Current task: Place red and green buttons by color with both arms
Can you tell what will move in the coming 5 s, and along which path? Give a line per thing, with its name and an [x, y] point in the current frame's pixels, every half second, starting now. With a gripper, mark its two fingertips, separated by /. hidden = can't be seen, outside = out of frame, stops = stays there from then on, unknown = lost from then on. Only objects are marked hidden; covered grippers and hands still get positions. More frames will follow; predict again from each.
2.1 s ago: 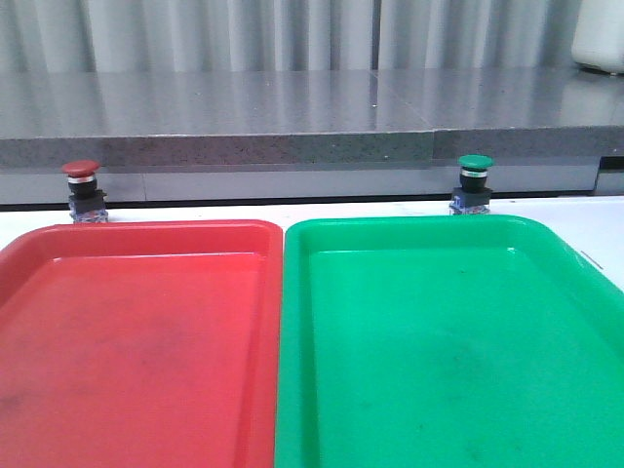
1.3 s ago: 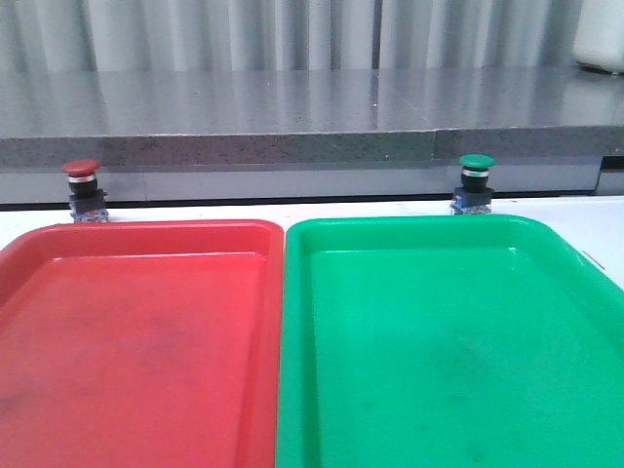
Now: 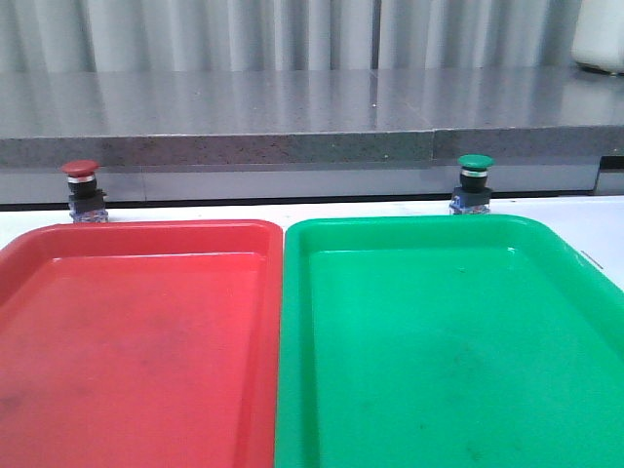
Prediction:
red push button: [86, 193] [85, 193] [85, 193] [83, 192] [79, 184] [26, 78] [42, 178] [64, 247] [88, 285] stops
left gripper: outside outside outside [58, 182]/[106, 176] [56, 170]/[100, 165] [0, 57]/[47, 52] [5, 152]/[67, 147] [28, 221]/[92, 218] [57, 265]/[119, 264] [20, 197]/[105, 194] outside

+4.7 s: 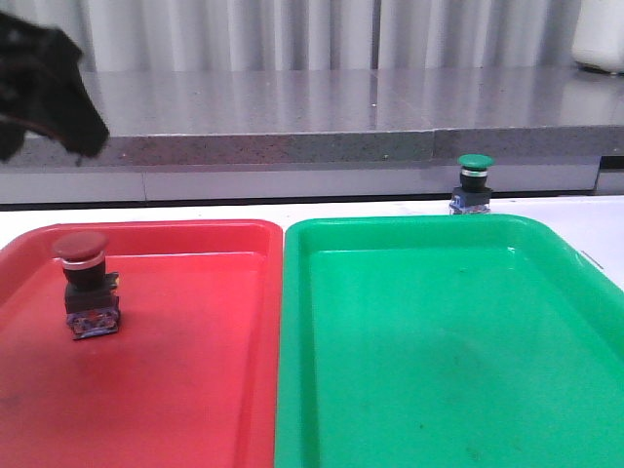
green push button: [473, 186] [473, 186] [473, 186] [473, 186] [473, 186] [477, 171] [484, 145] [490, 167] [495, 226] [499, 281] [496, 290]
right gripper: outside outside outside [567, 114]/[622, 109] [508, 139]/[568, 130] [467, 149]/[516, 143] [466, 138]/[494, 140] [468, 167]/[488, 176] [472, 229]/[495, 244] [472, 285]/[498, 306] [461, 285]/[493, 314]

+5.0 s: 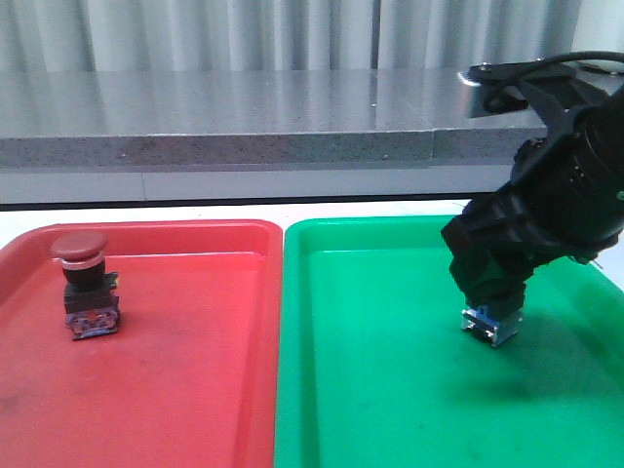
right gripper: [461, 285]/[493, 314] [470, 235]/[490, 258] [621, 129]/[622, 144] outside outside outside outside outside outside outside outside

